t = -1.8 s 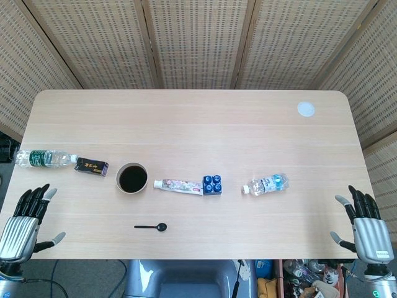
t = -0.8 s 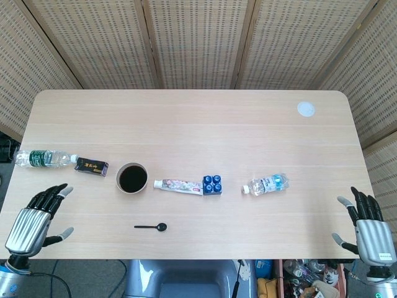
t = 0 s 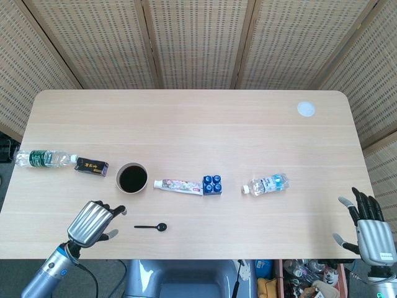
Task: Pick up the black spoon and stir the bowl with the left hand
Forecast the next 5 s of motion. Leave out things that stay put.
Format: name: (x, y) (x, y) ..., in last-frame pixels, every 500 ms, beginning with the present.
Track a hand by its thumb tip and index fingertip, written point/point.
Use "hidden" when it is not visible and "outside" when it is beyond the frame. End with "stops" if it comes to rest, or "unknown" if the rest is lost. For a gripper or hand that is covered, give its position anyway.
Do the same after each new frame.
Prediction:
black spoon: (152, 227) (152, 227) (152, 227) (152, 227) (152, 227) (151, 226) (151, 225) (151, 227) (149, 227) (142, 223) (135, 203)
left hand: (117, 231)/(125, 213) (131, 225)/(137, 214) (136, 227)/(141, 219) (138, 230)/(142, 223) (139, 229)/(143, 221) (139, 227)/(143, 220) (139, 227)/(142, 221) (138, 227)/(141, 221) (136, 228)/(138, 222) (130, 222)/(131, 217) (124, 200)/(125, 195)
right hand: (334, 235)/(339, 198) (335, 236)/(340, 199) (338, 237)/(343, 201) (341, 238)/(347, 202) (343, 240)/(350, 203) stops

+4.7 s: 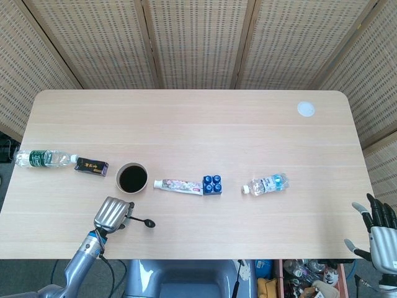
black spoon: (141, 220) (131, 191) (124, 178) (124, 180) (131, 181) (137, 173) (125, 174) (133, 179) (133, 170) (130, 176) (133, 178)
left hand: (128, 219)/(130, 214) (120, 188)/(122, 182) (117, 176)/(121, 170) (120, 175)/(124, 171) (128, 175)/(132, 171) (135, 166)/(140, 162) (122, 169)/(127, 165) (130, 174)/(135, 169) (131, 165)/(136, 160) (127, 171)/(132, 166) (130, 173)/(135, 168)

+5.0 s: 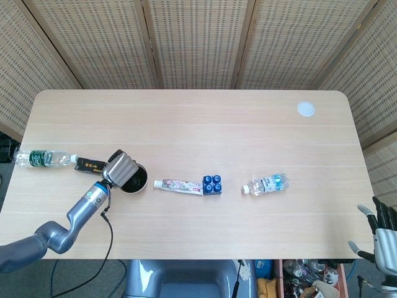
black spoon: (133, 178) (132, 170) (126, 178) (133, 174) (133, 173) (127, 177) (134, 178) (130, 170) (125, 174) (123, 175) (123, 171)
left hand: (130, 173)/(135, 168) (130, 165)/(135, 160) (123, 172)/(128, 168) (131, 169)/(136, 164) (131, 168)/(136, 163) (125, 172)/(130, 167) (132, 172)/(137, 167) (128, 165)/(133, 160) (122, 169)/(127, 164) (120, 170)/(125, 165) (118, 168)/(123, 162)

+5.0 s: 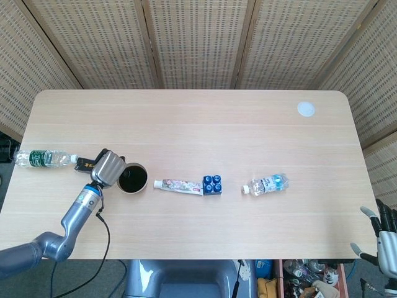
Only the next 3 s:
left hand: (118, 168)/(123, 162) (116, 165)/(119, 159) (109, 179)/(116, 160) (103, 188)/(112, 156) (93, 195)/(93, 153) (72, 219)/(65, 175) (63, 229)/(54, 185)
right hand: (352, 244)/(361, 208) (350, 243)/(360, 207) (350, 243)/(360, 207) (350, 243)/(359, 206) (348, 241)/(357, 205) (341, 238)/(348, 202) (337, 237)/(342, 200)

